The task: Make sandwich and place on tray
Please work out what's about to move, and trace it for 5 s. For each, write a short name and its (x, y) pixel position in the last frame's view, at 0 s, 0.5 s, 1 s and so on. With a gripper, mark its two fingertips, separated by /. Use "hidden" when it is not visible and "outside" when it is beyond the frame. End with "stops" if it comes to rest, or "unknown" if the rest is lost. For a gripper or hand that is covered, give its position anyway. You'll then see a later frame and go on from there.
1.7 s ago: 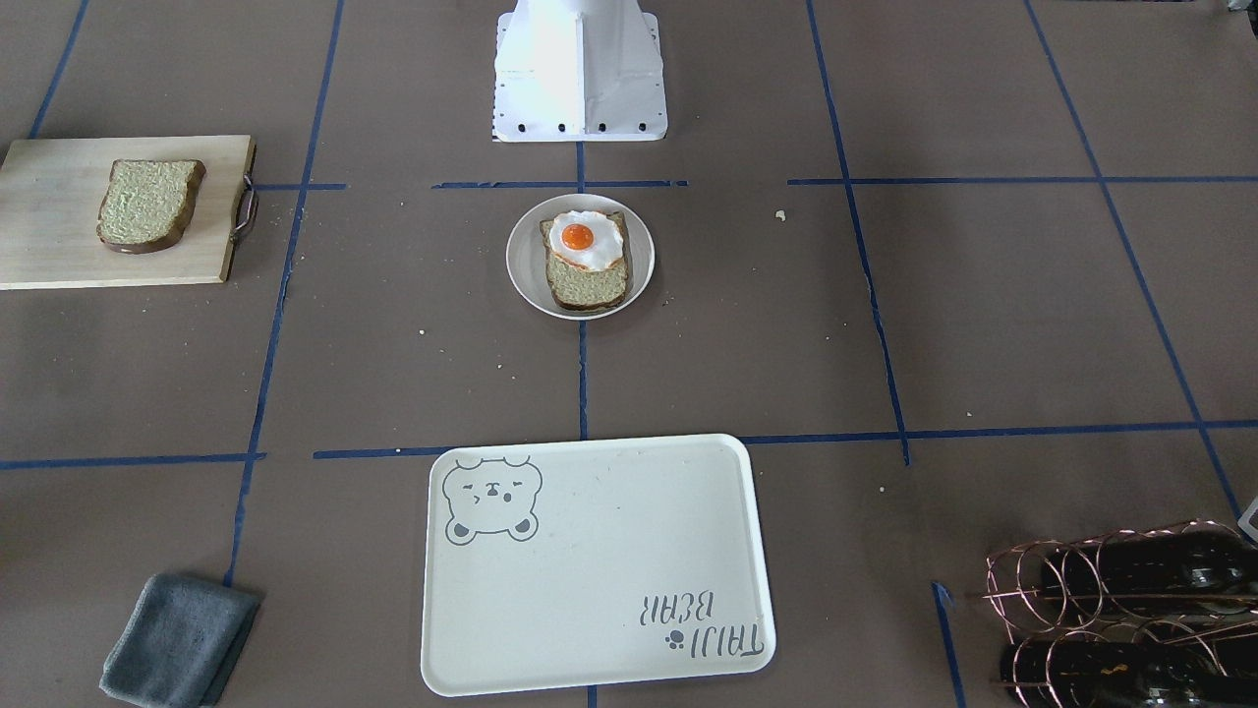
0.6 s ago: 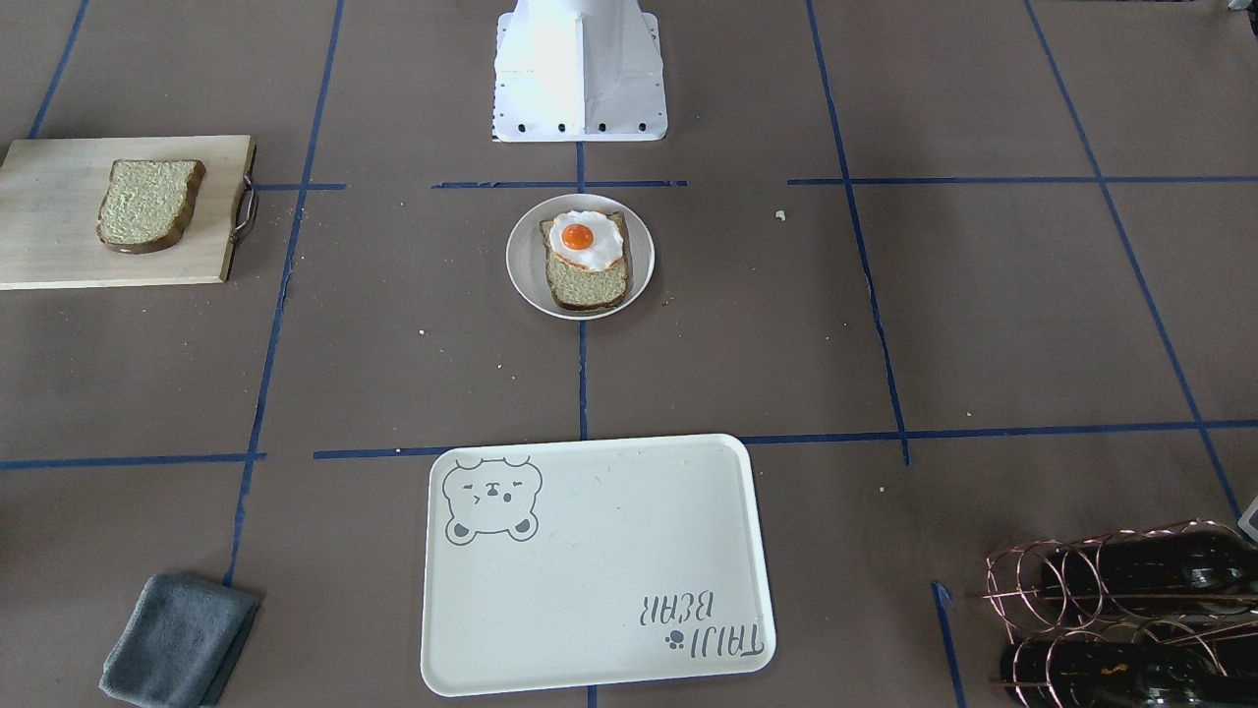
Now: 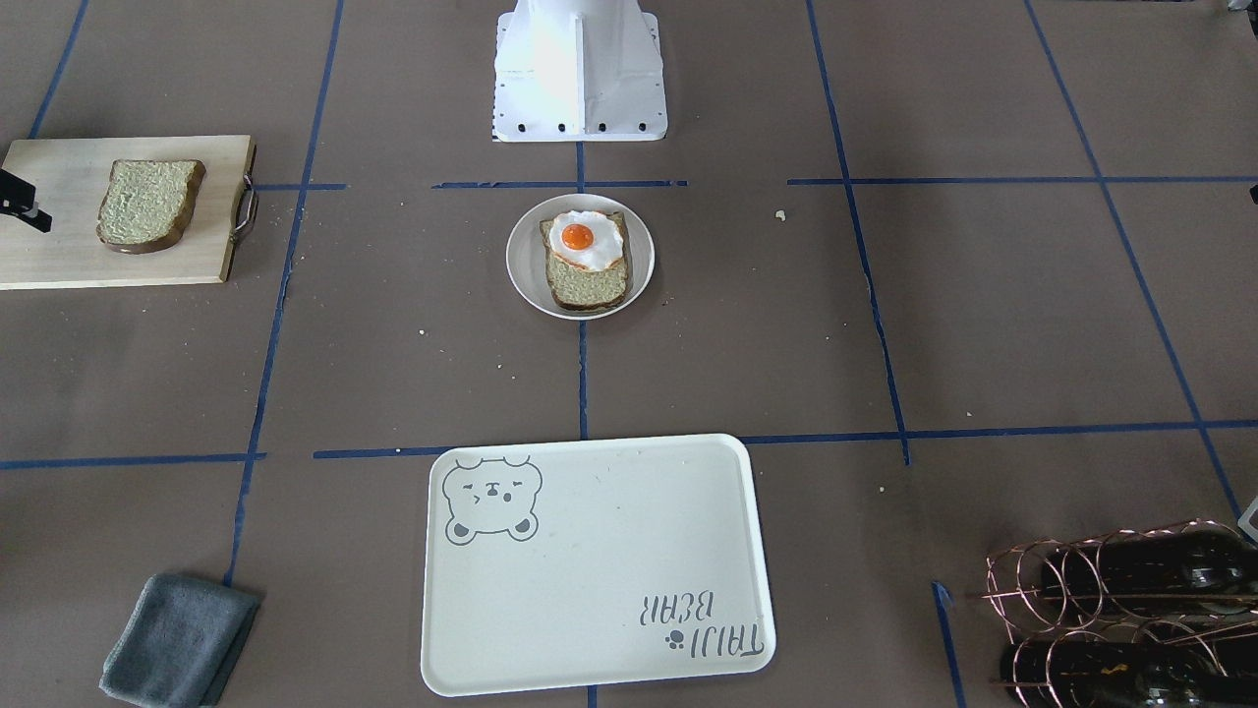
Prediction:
plain bread slice: (149, 205) (149, 205) (149, 205) (149, 205) (155, 204) (162, 203) (177, 193) (208, 174) (344, 190) (480, 207) (579, 222)
robot's right gripper: (48, 226)/outside (111, 213)/(52, 219) (124, 204)/(74, 209) (133, 204)/(106, 207) (131, 204)/(120, 205) (134, 201)/(126, 202) (136, 194)/(132, 195) (171, 173)/(168, 174) (332, 215)/(330, 216) (520, 207)/(517, 208) (548, 224)/(544, 225)

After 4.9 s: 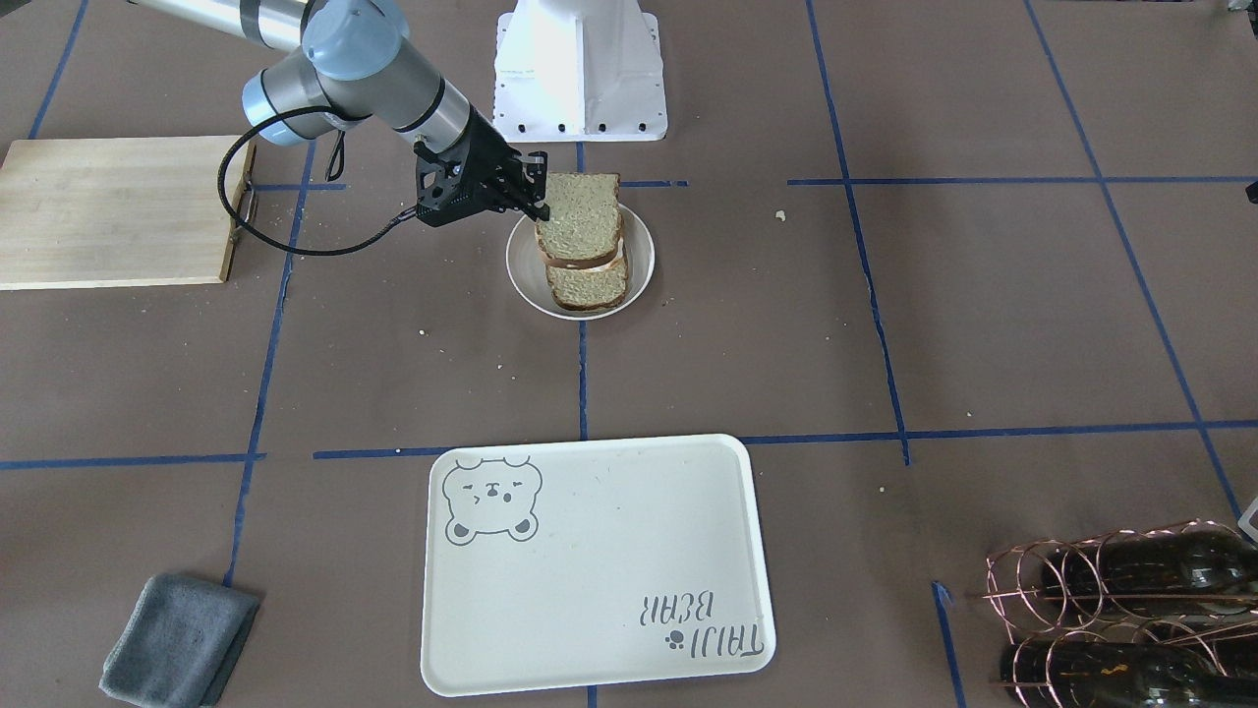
plain bread slice: (578, 218) (582, 230) (586, 242) stops
robot's left gripper: outside/(1253, 198) outside/(1253, 198) outside/(1252, 199) outside/(1250, 199) (1208, 252)/(1149, 226) (924, 278)/(871, 265) (729, 255)/(690, 252) (674, 253)/(645, 251) (658, 251)/(633, 249) (645, 245)/(631, 244) (641, 247)/(630, 246)
robot's right gripper: (545, 216)/(541, 217) (551, 238)/(547, 239) (553, 244)/(549, 245) (563, 245)/(543, 250) (556, 240)/(502, 253) (424, 279)/(367, 286) (333, 289)/(278, 296) (326, 290)/(270, 296) stops

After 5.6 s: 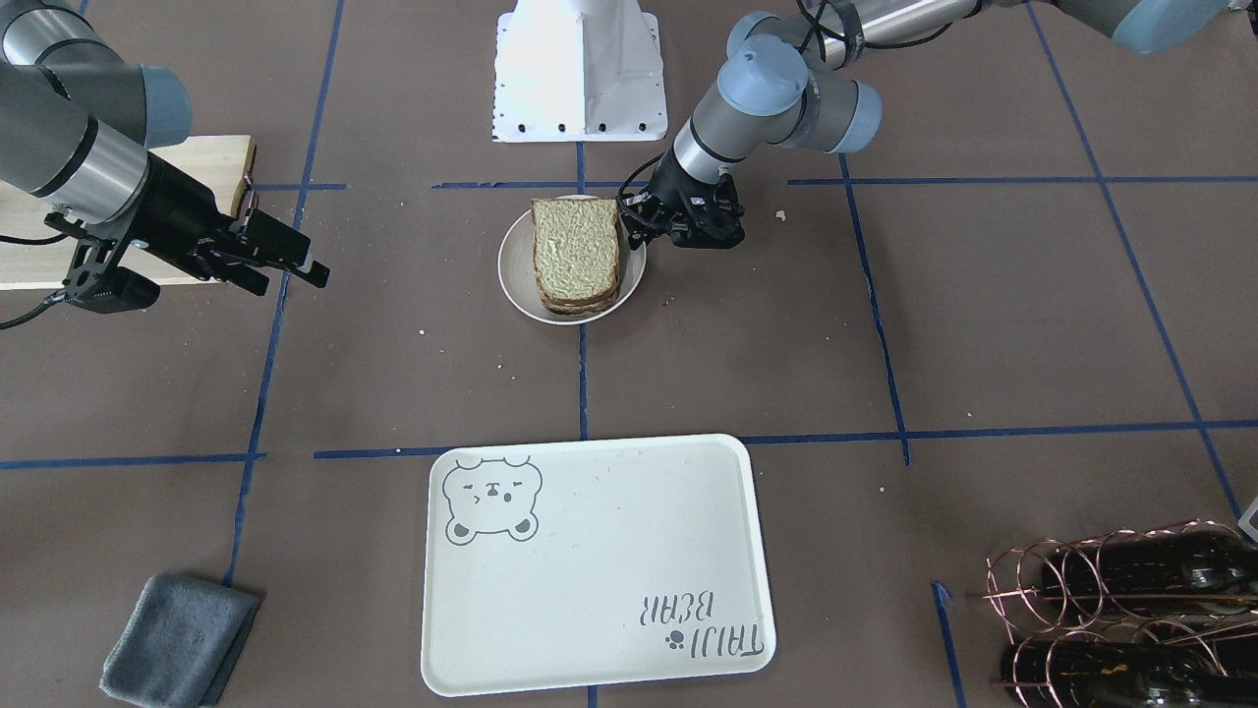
plain bread slice: (576, 250) (591, 342) (605, 439) (615, 547) (601, 540) (586, 527) (578, 519) stops
round white plate: (572, 260) (586, 349) (599, 446) (609, 558) (596, 551) (582, 537) (574, 529) stops
bread slice with fried egg: (576, 264) (590, 351) (602, 445) (611, 553) (598, 546) (584, 533) (576, 525) stops
robot's left gripper: (632, 248)/(629, 248) (640, 285)/(637, 286) (647, 410)/(645, 412) (644, 493)/(643, 496) (620, 484)/(618, 486) (611, 470)/(609, 472) (620, 458)/(606, 471) (672, 404)/(656, 417) (792, 313)/(771, 315) (1035, 291)/(1002, 285) outside/(1238, 262)
robot's right gripper: (325, 281)/(269, 289) (320, 265)/(265, 275) (310, 249)/(255, 260) (307, 246)/(253, 257) (306, 246)/(252, 256) (304, 246)/(250, 256) (305, 245)/(251, 255) (276, 251)/(223, 259) (117, 267)/(69, 269) outside outside

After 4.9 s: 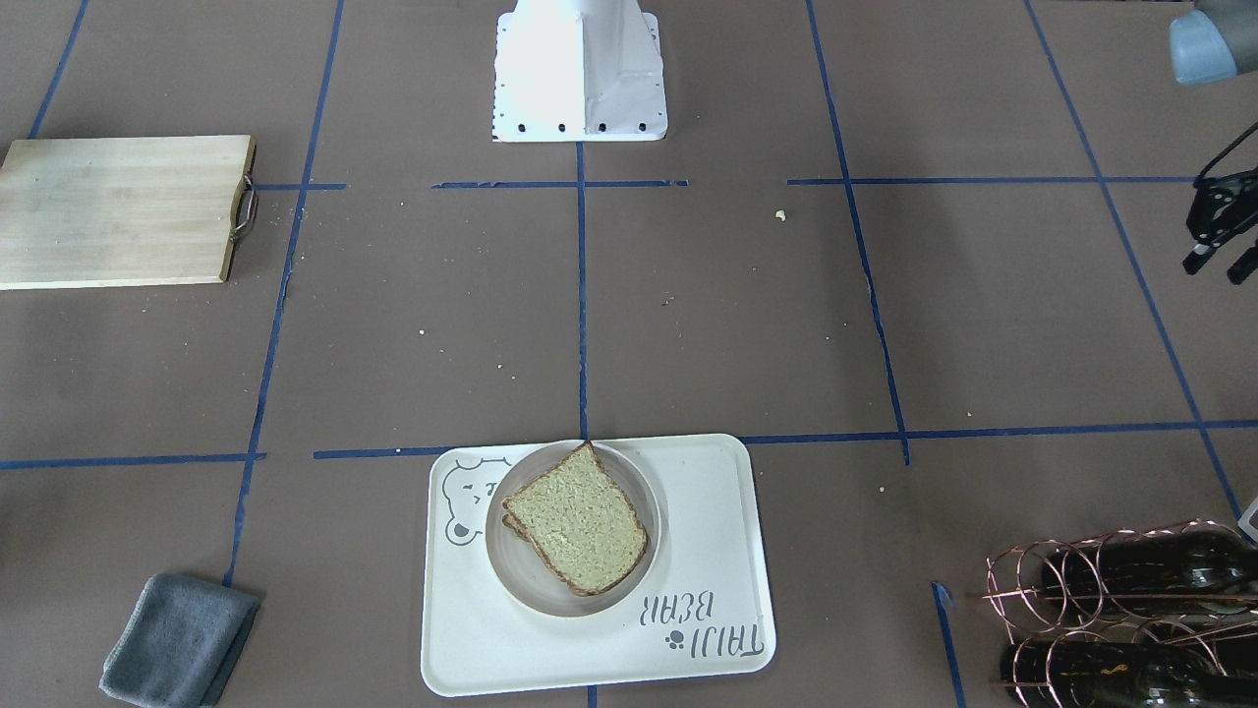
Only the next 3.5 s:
robot's left gripper: (1225, 281)/(1184, 272) outside outside outside outside outside stops

